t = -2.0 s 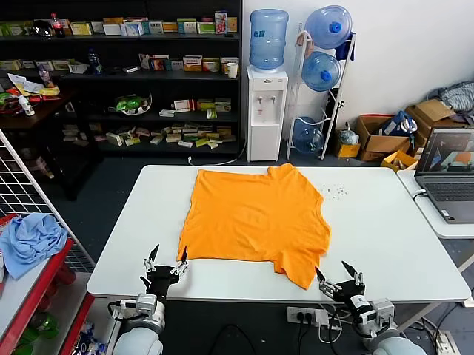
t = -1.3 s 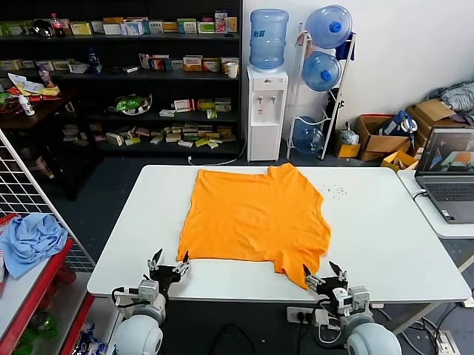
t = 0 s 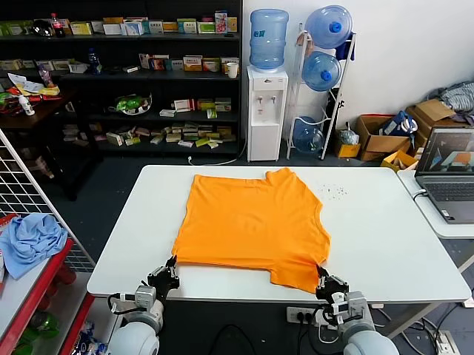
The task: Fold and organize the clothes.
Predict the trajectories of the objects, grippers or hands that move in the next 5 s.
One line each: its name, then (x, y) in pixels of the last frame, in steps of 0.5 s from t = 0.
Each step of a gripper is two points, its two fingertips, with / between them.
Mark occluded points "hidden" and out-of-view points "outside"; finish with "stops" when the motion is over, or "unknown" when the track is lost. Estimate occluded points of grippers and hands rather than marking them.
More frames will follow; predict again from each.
orange T-shirt: (253, 223) (255, 219) (256, 215) (257, 212) (257, 213) (257, 213) (258, 219) (258, 226) (259, 234) stops
robot's left gripper: (173, 255)/(175, 255) (176, 243)/(178, 243) (182, 231)/(184, 231) (188, 223)/(191, 224) (176, 231)/(194, 234) (175, 239)/(193, 241) (181, 246)/(184, 246) (176, 257)/(178, 258) (171, 262)/(184, 264) (167, 237)/(193, 242) (180, 206)/(203, 210)
robot's right gripper: (324, 268)/(322, 268) (329, 251)/(327, 251) (320, 226)/(318, 226) (317, 220)/(312, 221) (333, 232)/(312, 236) (332, 244)/(315, 247) (330, 254)/(327, 254) (338, 264)/(336, 265) (348, 255)/(331, 258) (343, 223)/(316, 227) (329, 195)/(305, 197)

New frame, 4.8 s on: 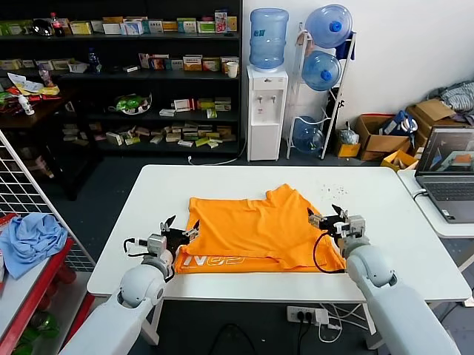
orange T-shirt: (259, 234) (259, 234) (259, 234) (258, 234) (257, 234) (255, 237) (254, 246) (255, 254) (256, 254) (256, 254) (252, 252)
robot's left gripper: (174, 217)/(199, 222) (185, 194)/(208, 198) (184, 197)/(206, 200) (189, 201)/(201, 202) (194, 203)/(195, 203) (188, 201)/(189, 201) (182, 216)/(183, 216) (183, 238)/(190, 240) (172, 244)/(194, 246) (176, 252)/(195, 252) (188, 253)/(192, 253)
robot's right gripper: (332, 203)/(308, 206) (323, 195)/(301, 197) (312, 200)/(292, 202) (306, 201)/(299, 202) (304, 200)/(303, 200) (314, 198)/(313, 198) (331, 224)/(329, 224) (335, 245)/(331, 246) (340, 242)/(320, 248) (342, 241)/(316, 249) (339, 243)/(312, 250)

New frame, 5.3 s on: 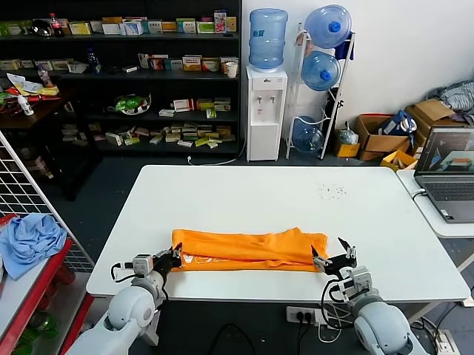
orange T-shirt: (249, 251) (222, 245) (205, 240) (219, 241) (224, 243) (226, 245) (226, 245) (226, 245) (226, 245) (226, 245) (208, 243)
robot's left gripper: (180, 245)/(182, 245) (130, 223)/(132, 223) (154, 218)/(156, 218) (208, 228)/(210, 228) (240, 231)/(248, 231) (230, 221)/(252, 217) (195, 229)/(219, 230) (184, 232)/(206, 235) (180, 237)/(200, 240) (192, 239)/(200, 240) (186, 236)/(188, 237)
robot's right gripper: (340, 240)/(313, 248) (339, 237)/(311, 244) (340, 236)/(312, 242) (341, 238)/(313, 243) (337, 238)/(310, 243) (335, 238)/(308, 244) (331, 240)/(305, 247) (336, 240)/(310, 248) (335, 239)/(309, 247) (334, 240)/(307, 247) (329, 238)/(302, 245)

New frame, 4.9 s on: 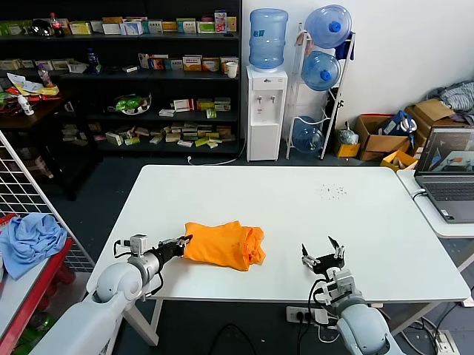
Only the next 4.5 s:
orange T-shirt: (223, 245) (166, 236) (103, 224) (74, 219) (104, 224) (127, 226) (171, 229) (213, 224) (221, 228) (221, 228)
robot's left gripper: (191, 236)/(193, 236) (148, 232)/(150, 233) (74, 211)/(76, 211) (51, 197)/(54, 198) (94, 208)/(96, 208) (141, 212)/(144, 212) (196, 223)/(198, 223) (245, 215)/(247, 215) (253, 212)/(269, 208) (193, 220)/(219, 224)
robot's right gripper: (331, 239)/(304, 246) (322, 236)/(295, 243) (313, 232)/(287, 240) (310, 233)/(284, 241) (315, 238)/(289, 246) (318, 240)/(292, 249) (329, 241)/(302, 249) (339, 243)/(312, 249) (346, 242)/(319, 247) (347, 237)/(320, 241)

